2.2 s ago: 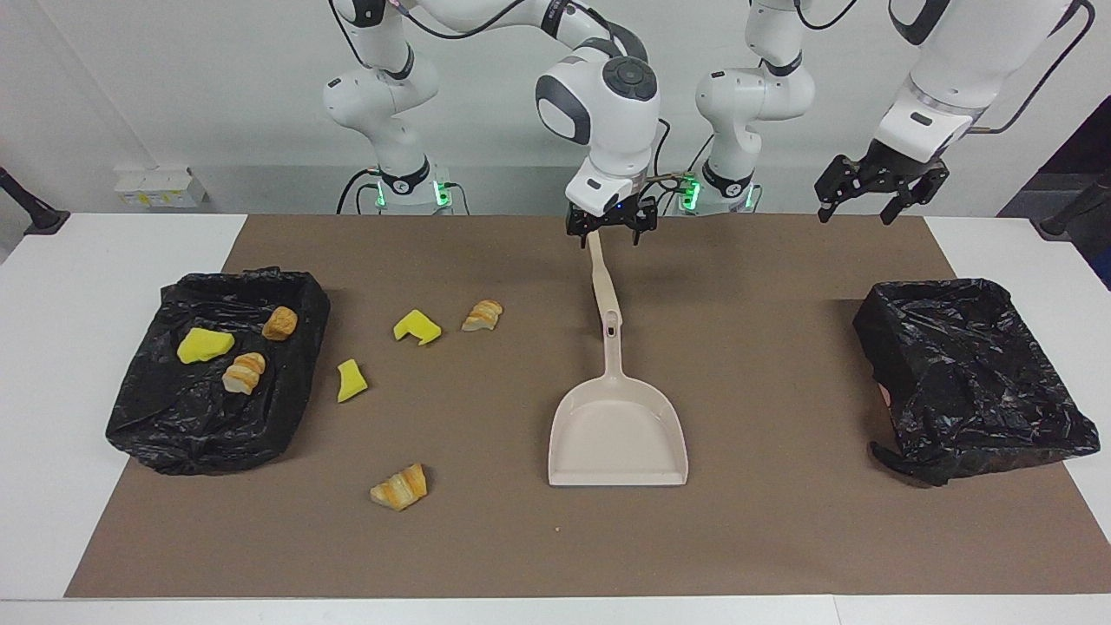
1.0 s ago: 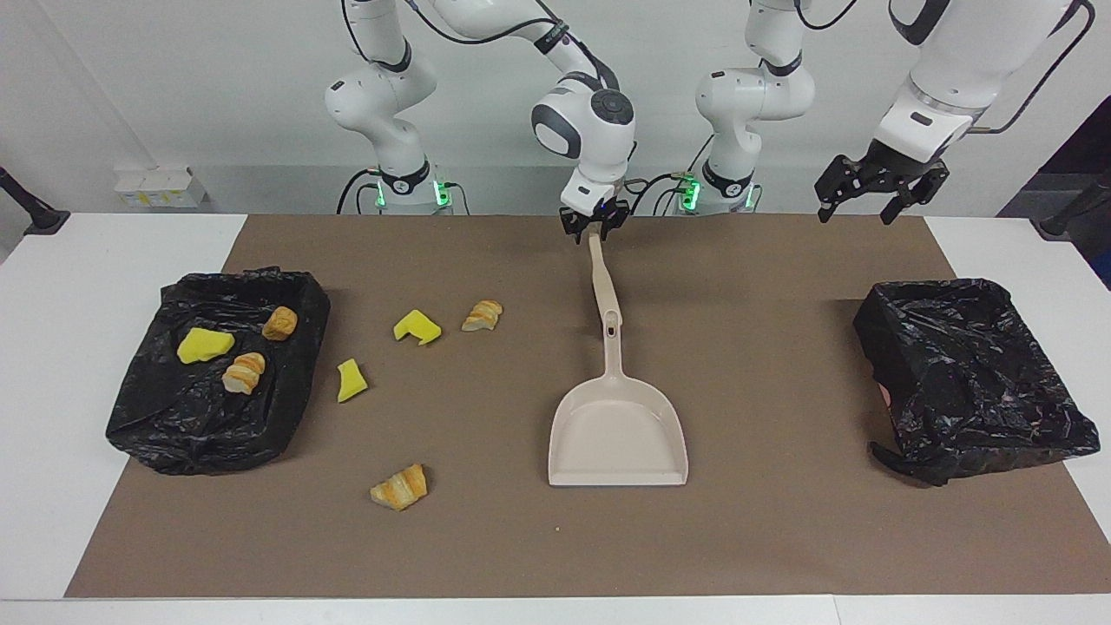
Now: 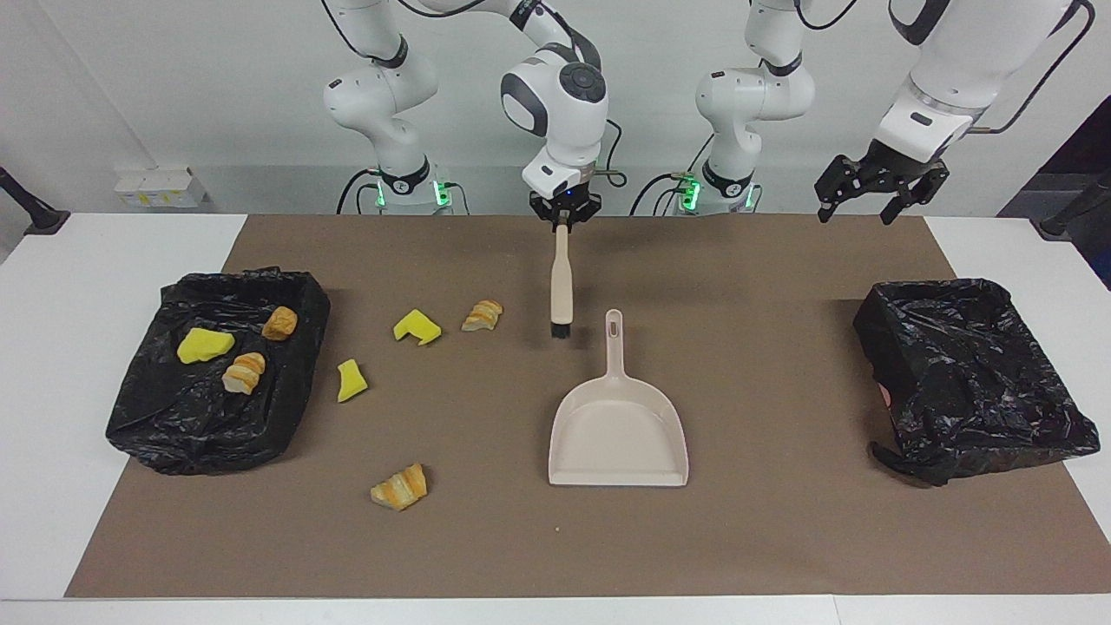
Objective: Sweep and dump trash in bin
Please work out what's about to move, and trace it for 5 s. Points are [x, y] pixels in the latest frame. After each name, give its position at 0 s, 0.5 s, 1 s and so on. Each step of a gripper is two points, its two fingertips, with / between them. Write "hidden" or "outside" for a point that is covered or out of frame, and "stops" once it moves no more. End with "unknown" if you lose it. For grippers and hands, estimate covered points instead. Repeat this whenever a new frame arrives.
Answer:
beige hand brush: [561, 281] [501, 280] [434, 295] [370, 331] [335, 348] [345, 354] [396, 358] [407, 380] [387, 413] [367, 447] [402, 435]
beige dustpan: [616, 424] [616, 424] [616, 424] [616, 424] [616, 424] [615, 424] [611, 425] [615, 429] [652, 394] [658, 364] [652, 358]
small yellow-green sponge wedge: [351, 380] [351, 380] [351, 380] [351, 380] [351, 380] [373, 379] [417, 377] [430, 403] [427, 415] stops
striped bread chunk: [399, 488] [399, 488] [399, 488] [399, 488] [399, 488] [399, 488] [399, 488] [399, 488] [400, 488] [407, 483] [438, 466]
robot's left gripper: [826, 218]/[884, 219] [826, 218]/[884, 219] [773, 244]/[832, 250] [624, 323]/[676, 330] [600, 348]/[648, 355] [598, 349]/[632, 354] [607, 352]/[624, 355] [628, 356]/[644, 362] [701, 330]/[714, 342] [718, 318]/[727, 331] [708, 302]/[723, 322]
robot's right gripper: [555, 230]/[567, 231] [513, 225]/[525, 228] [459, 244]/[470, 250] [382, 274]/[395, 278] [342, 293]/[355, 296] [330, 299]/[343, 302] [392, 300]/[405, 301] [406, 316]/[420, 317] [383, 345]/[398, 345] [349, 388]/[364, 387] [394, 365]/[408, 364]

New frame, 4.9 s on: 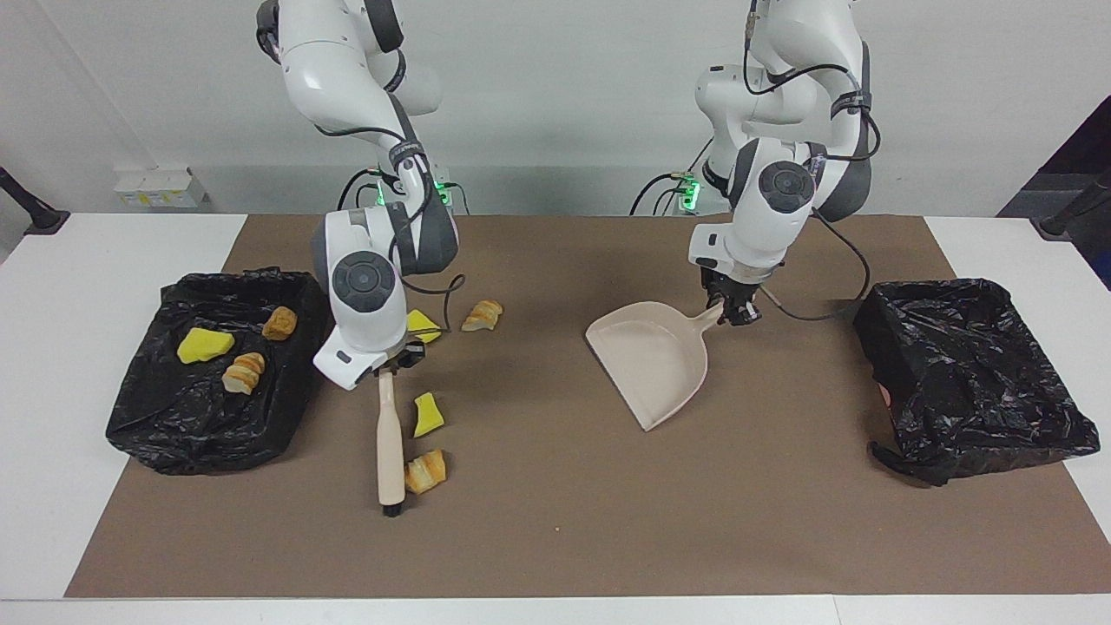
beige hand brush: [389, 441] [442, 417] [496, 393] [547, 366] [586, 317] [591, 296] [519, 328] [447, 324] [410, 304] [390, 294] [394, 296]
small yellow-green sponge wedge: [427, 415] [441, 406] [455, 398] [467, 391] stops
striped bread chunk: [424, 472] [479, 449] [534, 426] [584, 402] [600, 376] [585, 371] [573, 373] stops
robot's left gripper: [711, 309]/[722, 323] [702, 287]/[730, 321] [699, 297]/[718, 315] [704, 310]/[714, 321] [719, 314]/[726, 326] [717, 314]/[724, 326] [717, 313]/[725, 324] [707, 301]/[715, 313] stops
robot's right gripper: [378, 372]/[392, 371] [441, 353]/[455, 351] [498, 332]/[511, 330] [524, 309]/[537, 306] [565, 264]/[578, 260] [575, 224]/[587, 221] [507, 266]/[520, 265] [442, 266]/[456, 267] [419, 241]/[432, 244] [402, 237]/[415, 241] [404, 241]/[415, 245]

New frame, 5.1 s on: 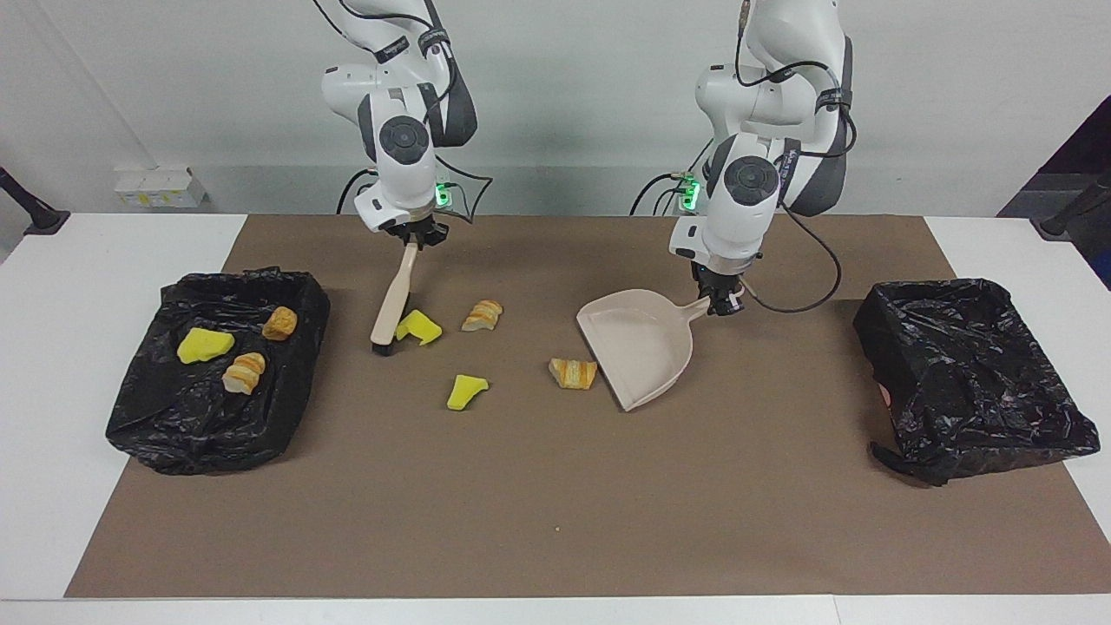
beige hand brush: [396, 297] [453, 314] [516, 332] [568, 300] [598, 266] [586, 259] [563, 260] [508, 260] [482, 267] [502, 278] [526, 302]
notched yellow-green sponge piece: [418, 326] [479, 328] [547, 334] [576, 332] [586, 310] [579, 313] [589, 319] stops
striped bread chunk: [573, 373] [571, 373] [566, 373] [587, 365] [630, 363] stops
small croissant piece: [483, 316] [492, 314] [510, 309] [514, 309] [514, 309] [514, 309] [514, 309] [514, 309] [514, 309] [518, 313] [536, 332]
robot's right gripper: [409, 244]/[421, 248] [461, 258]/[473, 260] [520, 278]/[532, 279] [558, 252]/[569, 251] [578, 216]/[589, 214] [569, 210]/[580, 208] [550, 205]/[562, 205] [507, 206]/[518, 209] [497, 218]/[508, 222] [521, 228]/[531, 232] [547, 256]/[558, 260]

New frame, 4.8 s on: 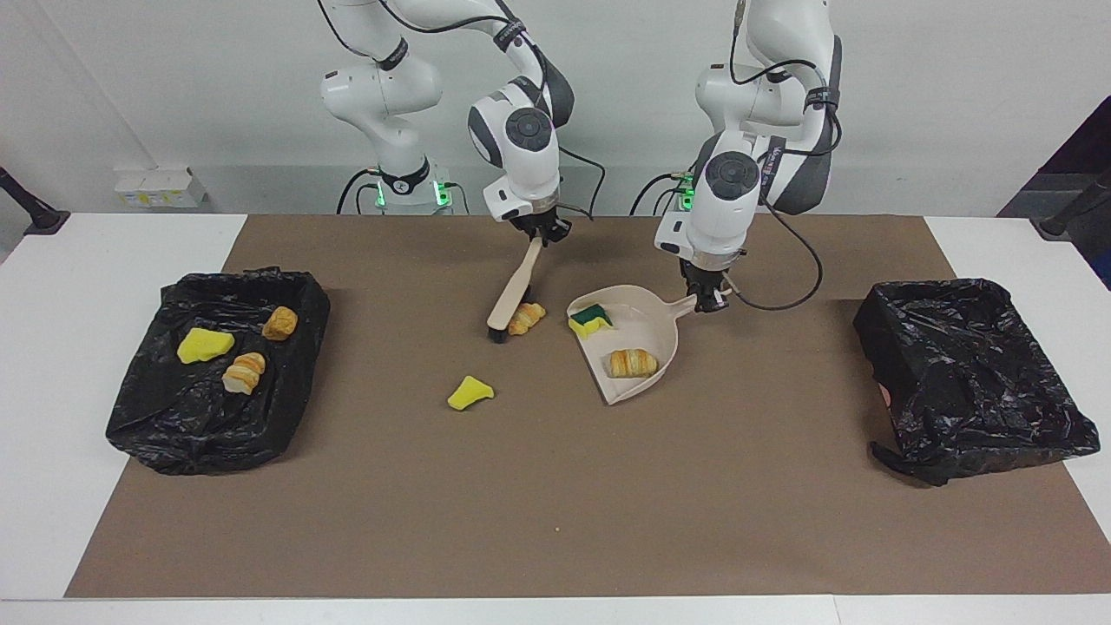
beige hand brush: [516, 288] [542, 317] [580, 294] [588, 281] [527, 314] [466, 344] [414, 366] [466, 358] [527, 331] [556, 300] [568, 286]
beige dustpan: [628, 339] [628, 339] [629, 340] [630, 344] [620, 349] [607, 351] stops
notched yellow-green sponge piece: [590, 319] [592, 319] [606, 315] [613, 320] [601, 326] [588, 328] [578, 326] [578, 326] [581, 323] [599, 321] [606, 322]
small yellow-green sponge wedge: [469, 392] [469, 392] [469, 392] [469, 392] [469, 392] [469, 392] [469, 392] [503, 378] [565, 344] [580, 331] [579, 326]
striped bread chunk: [632, 363] [632, 363] [633, 364] [638, 369] [630, 374] [619, 376] stops
small croissant piece: [524, 318] [555, 350] [600, 342] [613, 345] [603, 350] [591, 353] [581, 352] [581, 352] [583, 351] [600, 348] [606, 349]
robot's left gripper: [691, 298]/[699, 310] [691, 298]/[699, 310] [691, 298]/[699, 310] [692, 299]/[700, 310] [683, 303]/[692, 314] [668, 303]/[677, 314] [653, 301]/[662, 312] stops
robot's right gripper: [535, 242]/[546, 245] [556, 269]/[567, 272] [585, 244]/[597, 245] [584, 226]/[596, 225] [534, 249]/[547, 247] [448, 289]/[461, 289] [393, 309]/[406, 308] [437, 305]/[450, 301] [499, 280]/[510, 275] [535, 253]/[546, 248] [535, 233]/[546, 228]

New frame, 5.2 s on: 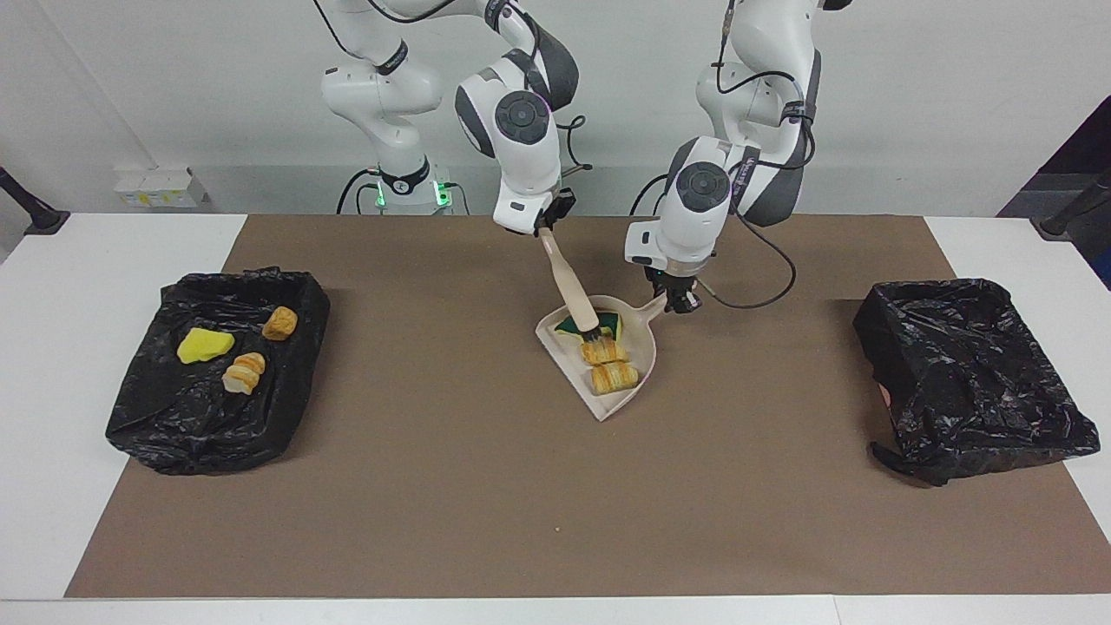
beige hand brush: [568, 285] [574, 271] [580, 247] [583, 229] [581, 237] stops
beige dustpan: [601, 351] [651, 359] [737, 366] [863, 352] [963, 327] [1009, 307] [1024, 315] [1046, 330] [1060, 354] [1062, 348] [1057, 330]
notched yellow-green sponge piece: [604, 325] [644, 333] [718, 340] [835, 325] [932, 300] [983, 283] [994, 293] [1019, 312] [1027, 347] [1000, 357] [967, 349]
small yellow-green sponge wedge: [573, 326] [614, 339] [691, 352] [809, 341] [904, 316] [945, 294] [954, 299] [976, 313] [974, 360] [960, 383] [956, 384]
striped bread chunk: [613, 377] [669, 386] [761, 394] [889, 381] [987, 356] [1029, 340] [1000, 364] [999, 378] [997, 413] stops
small croissant piece: [604, 351] [652, 360] [734, 368] [856, 355] [952, 330] [994, 314] [973, 335] [984, 347] [1007, 385] [1017, 394] [1021, 385]
robot's left gripper: [658, 299]/[668, 310] [685, 303]/[697, 313] [775, 301]/[790, 310] [879, 271]/[896, 279] [1021, 245]/[1038, 254] [1083, 226]/[1101, 237] [1103, 243]/outside outside outside outside outside
robot's right gripper: [536, 234]/[548, 229] [546, 225]/[558, 222] [562, 192]/[575, 190] [571, 181]/[582, 180] [576, 195]/[587, 195] [574, 203]/[584, 203] [573, 204]/[584, 204] [571, 205]/[587, 205] [578, 220]/[597, 221] [530, 252]/[566, 257] [455, 278]/[500, 288]

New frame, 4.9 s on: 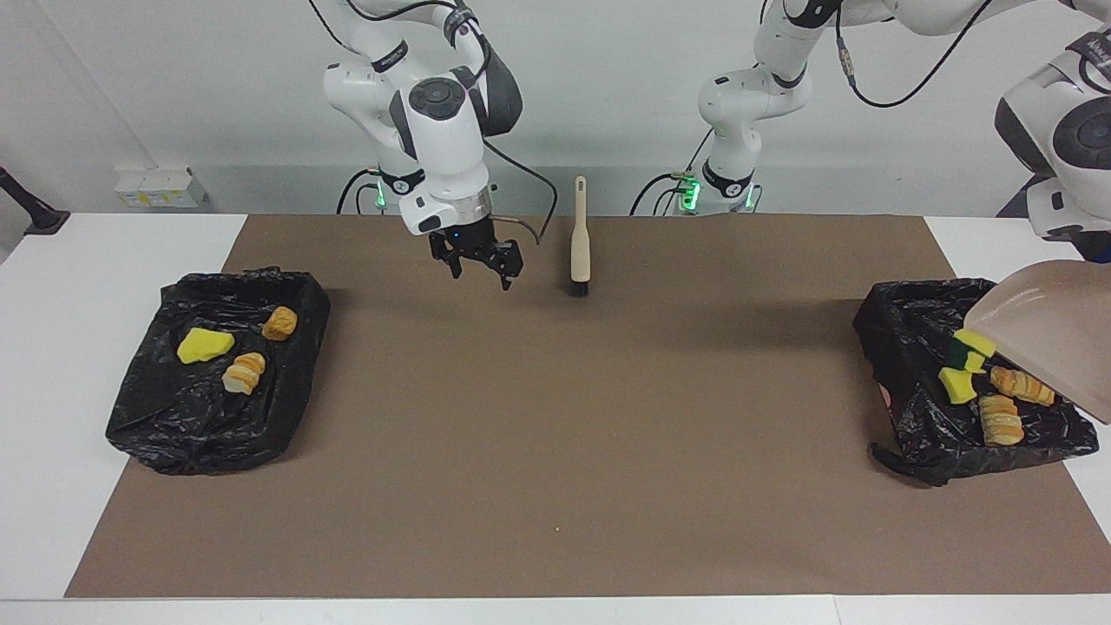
beige dustpan: [1057, 330] [1055, 330] [1016, 345] [884, 372] [707, 396] [590, 405] [570, 405] stops
notched yellow-green sponge piece: [972, 351] [930, 333] [930, 333] hidden [930, 333] stops
robot's left gripper: outside outside [1068, 250]/[1094, 258] [900, 277]/[922, 281] [687, 311]/[705, 312] [572, 327]/[588, 329] [561, 334]/[576, 336] [572, 334]/[604, 334] [682, 324]/[733, 323] [796, 318]/[848, 321] [840, 256]/[900, 259]
robot's right gripper: [459, 277]/[504, 288] [433, 272]/[481, 283] [330, 249]/[383, 259] [250, 202]/[311, 219] [245, 196]/[305, 214] [254, 190]/[312, 206] [260, 190]/[318, 205] [265, 200]/[327, 208] stops

